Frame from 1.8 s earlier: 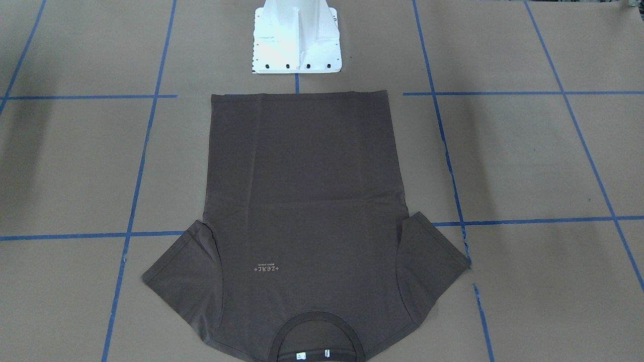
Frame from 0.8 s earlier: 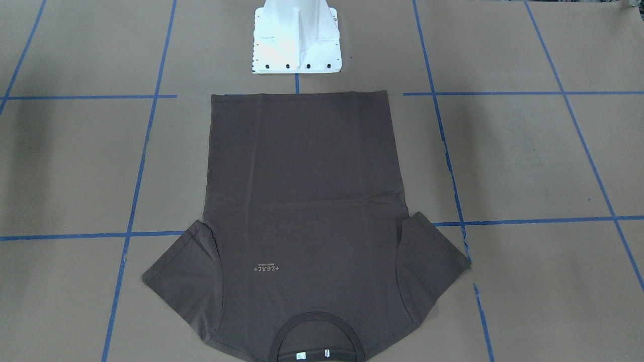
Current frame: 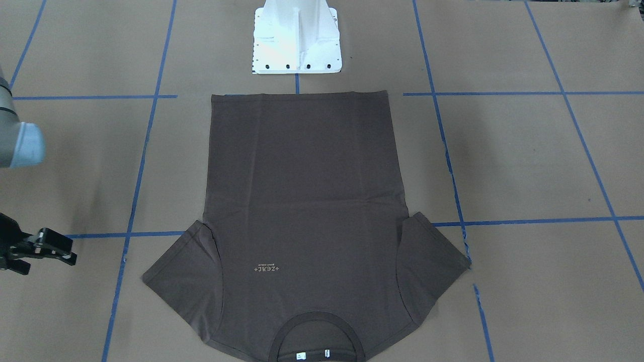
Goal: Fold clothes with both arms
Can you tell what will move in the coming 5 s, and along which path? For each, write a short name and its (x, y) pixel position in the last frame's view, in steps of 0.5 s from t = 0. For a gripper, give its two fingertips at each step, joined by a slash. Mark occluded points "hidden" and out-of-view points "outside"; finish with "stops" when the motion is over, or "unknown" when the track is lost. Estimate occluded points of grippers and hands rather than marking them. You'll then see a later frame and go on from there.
robot's left gripper: outside outside outside outside outside outside outside outside outside (628, 240)/(582, 230) (511, 249)/(475, 252)
robot's right gripper: (73, 260)/(30, 269) (138, 276)/(98, 279) (159, 271)/(121, 270) (164, 274)/(129, 272) (163, 274)/(138, 273) (163, 275)/(156, 275) (191, 274)/(190, 274) (253, 261)/(252, 261) (275, 252)/(260, 256) (269, 253)/(229, 256) (211, 244)/(166, 244)

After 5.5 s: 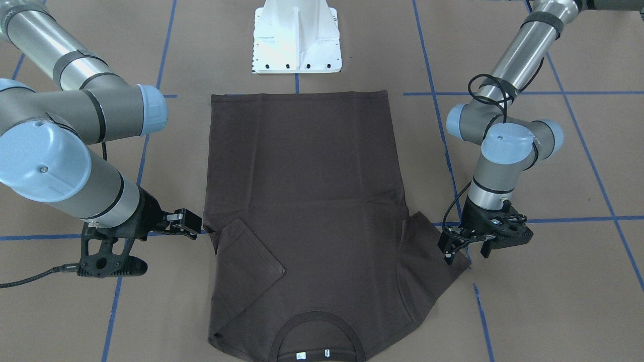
robot's left gripper: (482, 257)/(448, 262) (475, 257)/(445, 262) (468, 260)/(450, 263) (455, 261)/(455, 262) (428, 266)/(427, 266) (365, 267)/(364, 267) (354, 260)/(342, 262) (362, 235)/(326, 237) (397, 188)/(359, 184) (400, 175)/(362, 169) (399, 173)/(361, 168)
robot's right gripper: (194, 235)/(149, 237) (194, 234)/(149, 236) (194, 235)/(149, 236) (193, 235)/(148, 236) (191, 235)/(146, 236) (190, 235)/(145, 236) (189, 234)/(145, 236) (182, 213)/(143, 214) (206, 152)/(174, 153) (236, 110)/(205, 112) (227, 104)/(198, 105)

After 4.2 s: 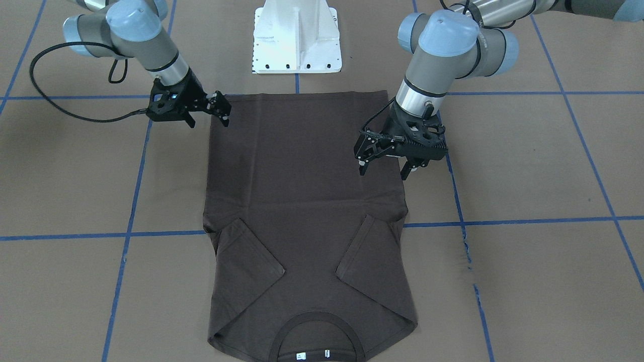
robot's left gripper: (400, 178)/(362, 173) (399, 174)/(361, 168) (399, 173)/(361, 168) (399, 173)/(361, 168) (401, 174)/(362, 168) (418, 152)/(385, 151) (407, 106)/(380, 111) (394, 95)/(369, 101) (393, 96)/(371, 101) (387, 98)/(375, 101) (380, 98)/(379, 98)
robot's right gripper: (226, 125)/(195, 127) (231, 108)/(201, 108) (228, 101)/(200, 101) (226, 100)/(207, 100) (217, 101)/(216, 101) (221, 97)/(220, 97) (225, 92)/(224, 93) stops

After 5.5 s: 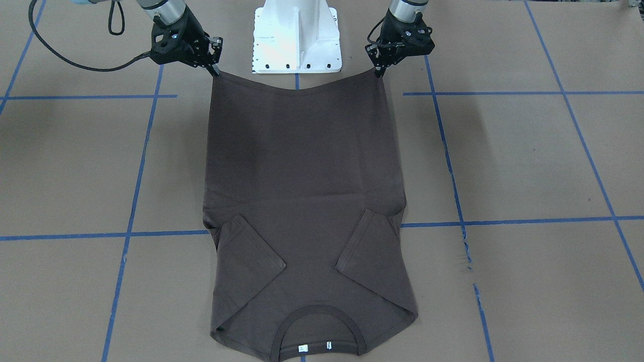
dark brown T-shirt: (307, 218) (305, 209) (303, 199) (302, 195) (304, 204) (306, 213) (305, 215) (305, 215) (306, 215) (307, 215) (299, 209)
robot's left gripper: (378, 76)/(378, 76) (376, 28)/(376, 28) (383, 49)/(382, 49) (399, 122)/(399, 122) (418, 189)/(417, 189) (426, 225)/(426, 225) (418, 230)/(417, 230) (419, 232)/(403, 233) (420, 215)/(381, 216) (419, 209)/(380, 209) (420, 208)/(381, 208)
robot's right gripper: (217, 74)/(216, 74) (205, 32)/(204, 32) (209, 62)/(209, 62) (189, 142)/(188, 142) (187, 207)/(186, 207) (192, 253)/(190, 253) (199, 261)/(198, 261) (208, 256)/(195, 257) (221, 206)/(186, 209) (217, 174)/(187, 175) (223, 168)/(199, 169)

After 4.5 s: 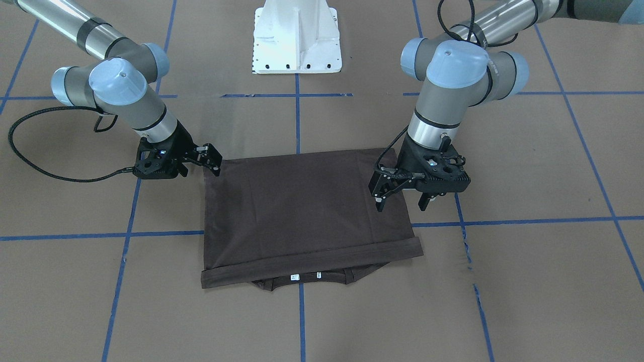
dark brown T-shirt: (307, 215) (299, 209) (291, 202) (281, 191) (263, 168) (245, 144) (236, 134) (236, 134) (236, 134) (243, 139) (269, 161)
robot's left gripper: (419, 209)/(380, 209) (420, 208)/(381, 208) (421, 209)/(382, 209) (420, 208)/(381, 209) (418, 207)/(379, 206) (395, 169)/(361, 171) (365, 126)/(339, 136) (350, 115)/(328, 126) (342, 118)/(325, 127) (334, 123)/(333, 123) (356, 156)/(356, 156)
robot's right gripper: (217, 174)/(187, 175) (223, 168)/(199, 169) (212, 165)/(212, 165) (195, 111)/(194, 111) (192, 48)/(188, 49) (205, 60)/(178, 66) (197, 76)/(166, 85) (196, 79)/(165, 88) stops

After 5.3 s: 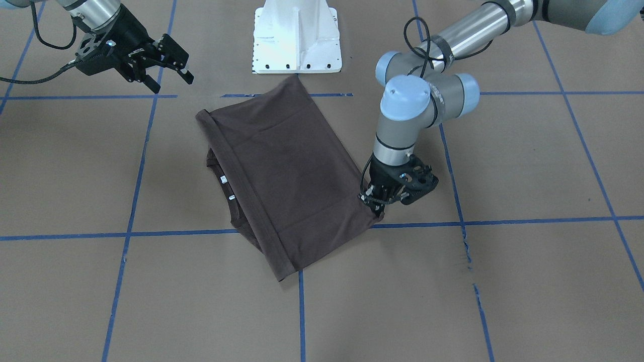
dark brown T-shirt: (287, 175) (298, 199) (308, 221) stops
robot's left gripper: (377, 213)/(376, 213) (368, 286)/(367, 287) (374, 296)/(355, 300) (392, 268)/(354, 274) (392, 203)/(353, 206) (386, 163)/(348, 163) stops
robot's right gripper: (191, 83)/(160, 91) (191, 86)/(160, 94) (191, 90)/(161, 97) (203, 108)/(171, 112) (243, 124)/(208, 125) (271, 128)/(237, 127) (271, 130)/(239, 128) (266, 131)/(233, 127) (261, 130)/(229, 126) (246, 128)/(214, 123) (239, 126)/(205, 122)

